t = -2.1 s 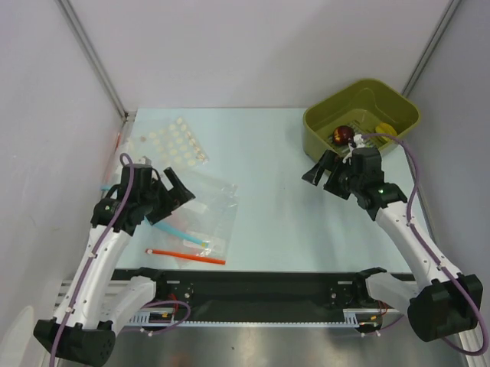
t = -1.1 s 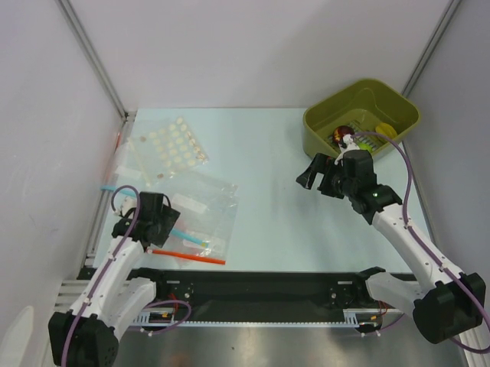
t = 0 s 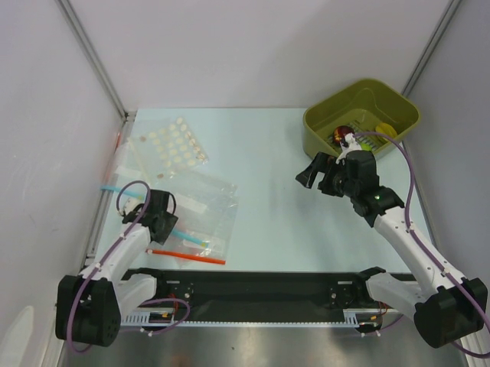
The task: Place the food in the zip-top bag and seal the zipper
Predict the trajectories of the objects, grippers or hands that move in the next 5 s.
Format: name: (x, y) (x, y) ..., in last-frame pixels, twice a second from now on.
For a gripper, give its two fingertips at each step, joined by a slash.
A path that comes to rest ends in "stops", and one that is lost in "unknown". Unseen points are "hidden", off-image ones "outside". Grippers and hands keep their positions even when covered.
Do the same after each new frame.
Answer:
clear zip-top bag with blue zipper: (194, 205) (192, 200) (210, 195) (240, 199) (250, 196) (251, 195) (249, 193) (245, 192) (236, 186) (233, 191) (236, 193)
robot's left gripper: (165, 235)/(172, 224) (165, 212)/(165, 212) (187, 199)/(187, 199) (213, 195)/(213, 195) (221, 185)/(221, 185) (222, 186)/(222, 186) (223, 186)/(224, 185) (209, 183)/(224, 172) (211, 184)/(225, 175) (214, 181)/(226, 174) (206, 181)/(218, 173)
robot's right gripper: (298, 177)/(319, 183) (296, 177)/(317, 182) (258, 195)/(273, 191) (239, 202)/(250, 196) (230, 200)/(240, 196) (225, 199)/(238, 193) (228, 195)/(228, 195) (236, 190)/(236, 190) (239, 182)/(239, 182) (239, 186)/(239, 186) (240, 189)/(240, 189)

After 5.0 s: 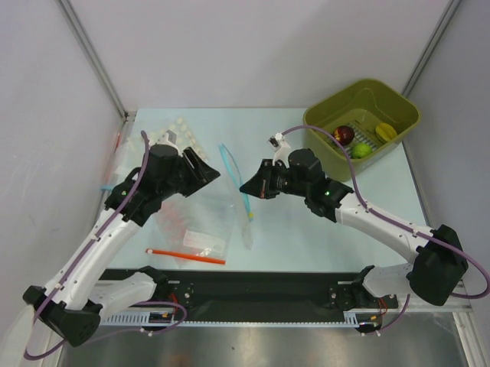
clear zip-top bag with blue zipper: (237, 193) (237, 195) (235, 195) (232, 193) (229, 187) (233, 186) (243, 184) (256, 185) (266, 186) (266, 189) (263, 198)
robot's left gripper: (206, 181)/(218, 173) (214, 181)/(225, 173) (218, 175)/(227, 168) (225, 170)/(226, 169) (225, 164)/(225, 164) (228, 163)/(228, 163) (223, 167)/(223, 167) (233, 171)/(234, 171) (234, 173)/(244, 174) (239, 166)/(244, 166) (243, 162)/(243, 162)
robot's right gripper: (240, 189)/(240, 189) (239, 192)/(239, 192) (239, 191)/(239, 191) (236, 192)/(236, 192) (229, 182)/(243, 178) (236, 178)/(240, 177) (259, 174)/(260, 173) (271, 169)/(273, 169) (271, 168)/(272, 168) (271, 174)/(272, 173) (270, 173)/(272, 172)

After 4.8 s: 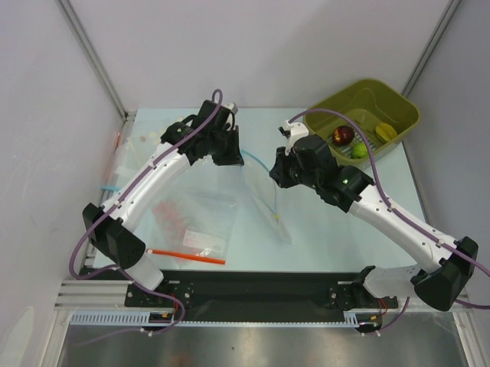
clear zip-top bag with blue zipper: (264, 196) (260, 200) (260, 200) (263, 200) (266, 197) (272, 193) (273, 185) (273, 186) (261, 179) (243, 175) (228, 174)
robot's left gripper: (243, 163)/(243, 163) (243, 162)/(243, 162) (244, 162)/(244, 162) (243, 167)/(243, 167) (232, 174)/(232, 174) (234, 171)/(244, 172) (242, 184)/(262, 180) (255, 185)/(257, 184) (246, 165)/(246, 165) (242, 157)/(242, 157) (232, 152)/(232, 152)
robot's right gripper: (271, 173)/(272, 173) (263, 176)/(273, 173) (253, 184)/(263, 180) (264, 183)/(265, 183) (273, 175)/(273, 175) (276, 172)/(276, 172) (278, 168)/(278, 168) (279, 170)/(279, 170) (282, 167)/(284, 167) (264, 170)/(272, 170) (239, 165)/(245, 165)

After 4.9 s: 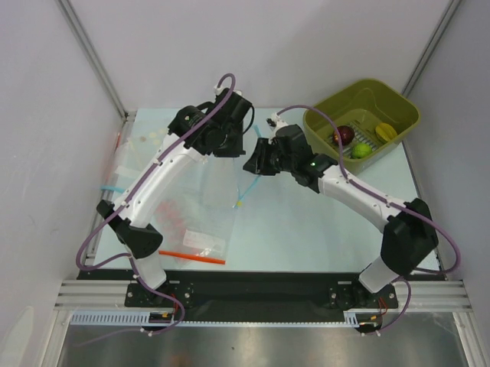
clear zip-top bag with blue zipper: (230, 174) (215, 170) (230, 174) (236, 168) (233, 165) (231, 166) (231, 166) (232, 165) (233, 167) (231, 167) (229, 168)
dark red apple: (343, 135) (343, 135) (343, 135) (343, 135) hidden (343, 135) hidden (333, 162) (334, 162) (334, 158) (315, 144)
yellow star fruit: (386, 131) (386, 131) (386, 131) (386, 131) (386, 131) hidden (387, 139) hidden hidden (371, 156) hidden
green round fruit: (361, 151) (361, 151) (361, 151) (361, 151) hidden (361, 151) hidden (354, 180) stops
olive green plastic bin: (361, 127) (361, 127) (361, 127) (361, 127) (361, 127) (361, 127) (358, 139) (353, 151) stops
robot's left gripper: (235, 153)/(235, 153) (217, 153)/(217, 153) (236, 162)/(236, 162) (233, 152)/(233, 152) stops
robot's right gripper: (244, 167)/(250, 167) (229, 163)/(236, 164) (247, 162)/(257, 164) (262, 159)/(280, 163) (267, 138)/(285, 140) (331, 117)/(346, 126) (335, 149)/(350, 158) (327, 159)/(350, 170) (327, 152)/(349, 164) (329, 153)/(345, 163) (312, 133)/(332, 140)

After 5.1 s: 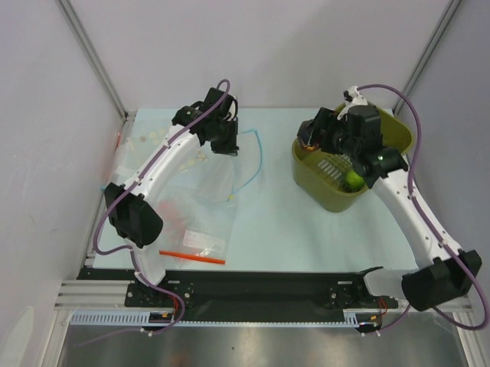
clear zip-top bag with blue zipper: (228, 168) (234, 169) (237, 174) (243, 176) (246, 158) (232, 158) (237, 162) (240, 163) stops
dark red apple: (309, 140) (257, 162) (257, 167) (238, 188) (237, 180) (217, 175) (228, 180) stops
yellow star fruit: hidden (371, 155) (371, 155) (371, 155) hidden (371, 155) (371, 155) (371, 156) (366, 150) (340, 138) (288, 132)
robot's left gripper: (236, 154)/(236, 154) (240, 156)/(240, 156) (242, 158)/(242, 158) (243, 162)/(243, 162) (230, 147)/(230, 147) (218, 144)/(218, 144) (223, 151)/(223, 151) (226, 153)/(226, 153) (228, 154)/(228, 154) stops
robot's right gripper: (301, 134)/(320, 139) (249, 164)/(267, 161) (248, 165)/(268, 165) (247, 162)/(271, 163) (316, 125)/(340, 137) (346, 135)/(368, 150) (357, 140)/(377, 154) (362, 151)/(381, 164) (367, 153)/(377, 160) (353, 131)/(365, 138) (284, 143)/(296, 143)

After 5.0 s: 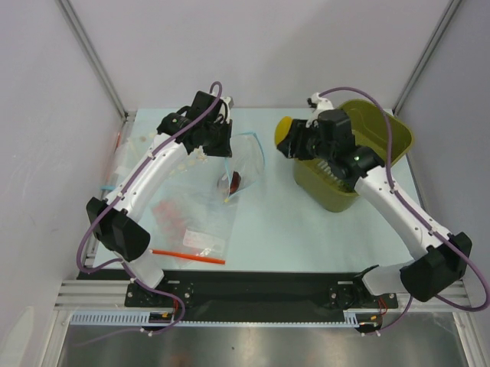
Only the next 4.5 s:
yellow star fruit: (285, 131) (262, 162) (242, 187) (239, 186) (236, 185) (236, 185) (237, 185) (238, 184) stops
green round fruit: hidden hidden (354, 180) (354, 180) (354, 180) hidden hidden (353, 190) (348, 195) (343, 194)
robot's right gripper: (280, 146)/(292, 145) (243, 169)/(254, 166) (233, 169)/(256, 166) (299, 126)/(324, 133) (323, 169)/(350, 179) (323, 188)/(347, 199) (331, 177)/(352, 189) (339, 150)/(362, 162) (344, 161)/(368, 172) (333, 178)/(357, 188)

